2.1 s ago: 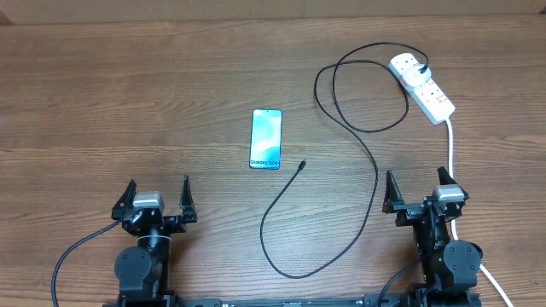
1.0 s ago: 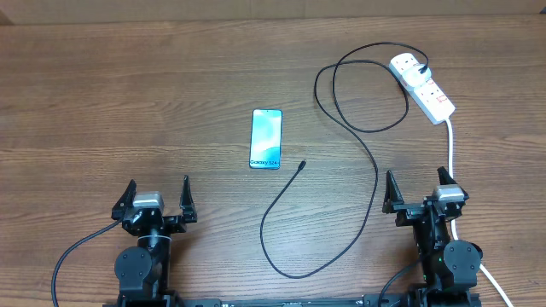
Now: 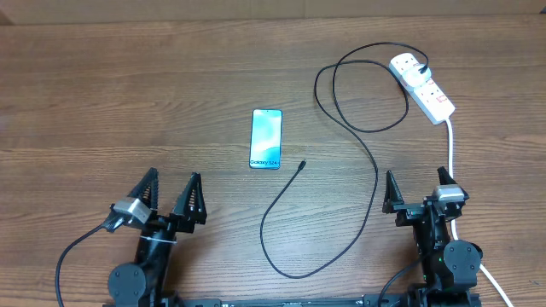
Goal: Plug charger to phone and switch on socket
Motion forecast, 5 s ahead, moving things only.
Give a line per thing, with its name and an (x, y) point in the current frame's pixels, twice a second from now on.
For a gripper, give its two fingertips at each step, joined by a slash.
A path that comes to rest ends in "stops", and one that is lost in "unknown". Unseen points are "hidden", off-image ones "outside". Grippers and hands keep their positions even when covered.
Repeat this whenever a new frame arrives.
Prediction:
robot's left gripper: (156, 169)/(194, 173) (151, 165)/(192, 174) (136, 165)/(187, 176) (126, 148)/(180, 153) (156, 126)/(205, 140) (146, 131)/(196, 128) (194, 124)/(241, 124) (203, 120)/(256, 120) (233, 118)/(283, 118) (241, 126)/(289, 127) (264, 139)/(308, 139)

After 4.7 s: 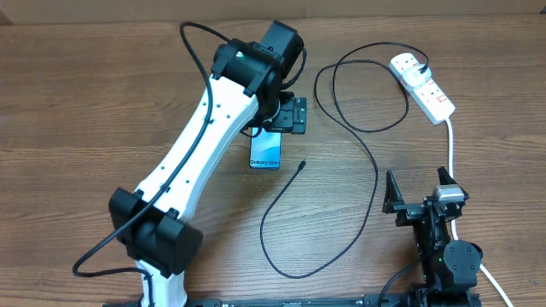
robot's left gripper: (251, 128)/(297, 129) (268, 145)/(311, 145) (268, 131)/(310, 132) (274, 102)/(316, 103) (273, 78)/(315, 78) (269, 84)/(309, 85) (249, 113)/(287, 105) (248, 131)/(286, 128) (246, 140)/(283, 139) stops

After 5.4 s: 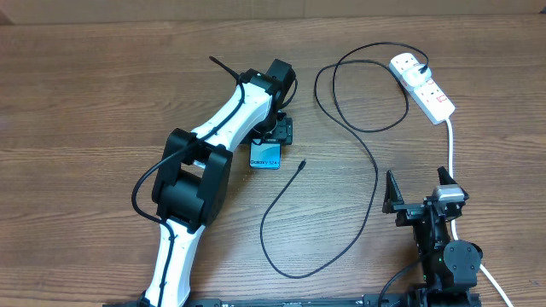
Galaxy smartphone with blue screen: (265, 139) (265, 139) (265, 139) (266, 139) (266, 142) (272, 137) (278, 130) (280, 116) (275, 95) stops
robot's left gripper: (250, 143)/(281, 143) (248, 143)/(282, 143) (250, 143)/(282, 143) (253, 143)/(279, 143) (253, 146)/(279, 145) (255, 153)/(280, 148) (269, 148)/(289, 135) (274, 123)/(283, 99) (273, 107)/(276, 81) (274, 105)/(275, 80) (273, 108)/(276, 84)

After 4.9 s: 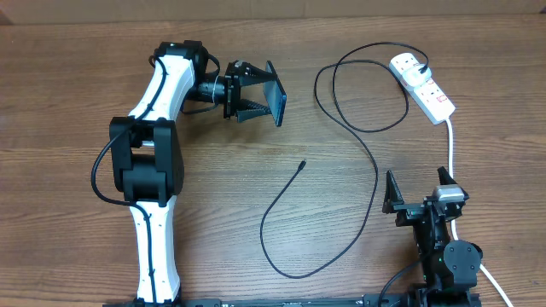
Galaxy smartphone with blue screen: (275, 94) (274, 100) (270, 119) (257, 133) (248, 137) (244, 136) stops
robot's left gripper: (273, 106)/(276, 82) (271, 112)/(276, 91) (262, 130)/(276, 115) (241, 142)/(261, 134) (235, 141)/(259, 141) (224, 139)/(258, 138) (220, 101)/(258, 94) (214, 106)/(256, 100) (220, 136)/(258, 132) (222, 143)/(259, 140) (226, 141)/(258, 139)

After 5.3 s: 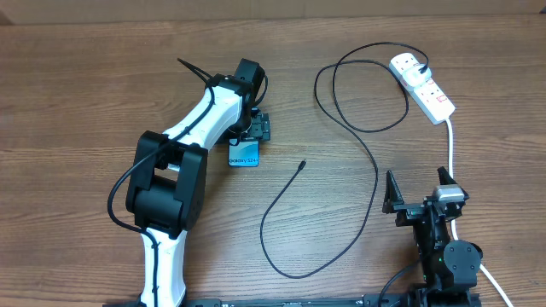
Galaxy smartphone with blue screen: (244, 136) (245, 136) (245, 136) (246, 136) (246, 141) (255, 136) (270, 123) (284, 110) (284, 106) (285, 102) (286, 100)
robot's left gripper: (226, 140)/(260, 138) (230, 140)/(259, 138) (232, 140)/(257, 138) (232, 140)/(256, 138) (232, 147)/(256, 145) (245, 141)/(269, 136) (267, 136)/(285, 122) (280, 120)/(289, 99) (283, 113)/(287, 88) stops
robot's right gripper: (391, 173)/(438, 169) (391, 173)/(438, 169) (391, 173)/(438, 169) (391, 173)/(438, 169) (391, 173)/(438, 169) (391, 173)/(438, 169) (391, 173)/(438, 169) (391, 173)/(438, 169) (391, 173)/(438, 169) (391, 173)/(438, 169) (347, 215)/(383, 175)

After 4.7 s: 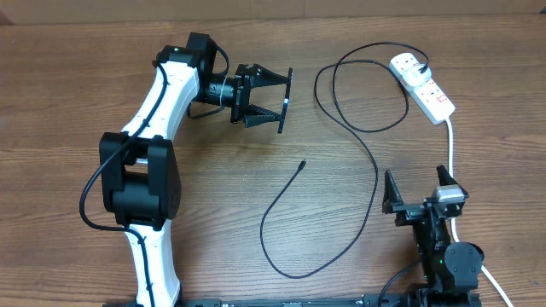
robot's left gripper: (283, 113)/(287, 85) (284, 111)/(287, 84) (284, 111)/(287, 84) (284, 111)/(287, 84) (284, 111)/(287, 84) (282, 115)/(287, 88) (275, 117)/(285, 93) (278, 119)/(288, 95) (279, 121)/(290, 97) stops
robot's right gripper: (389, 172)/(436, 166) (348, 232)/(385, 187) (377, 194)/(424, 153) (353, 157)/(376, 124) (329, 128)/(369, 134) (274, 121)/(319, 123) (280, 117)/(323, 126) (285, 116)/(312, 124) (285, 117)/(308, 123) (288, 114)/(303, 118) (290, 115)/(300, 118)

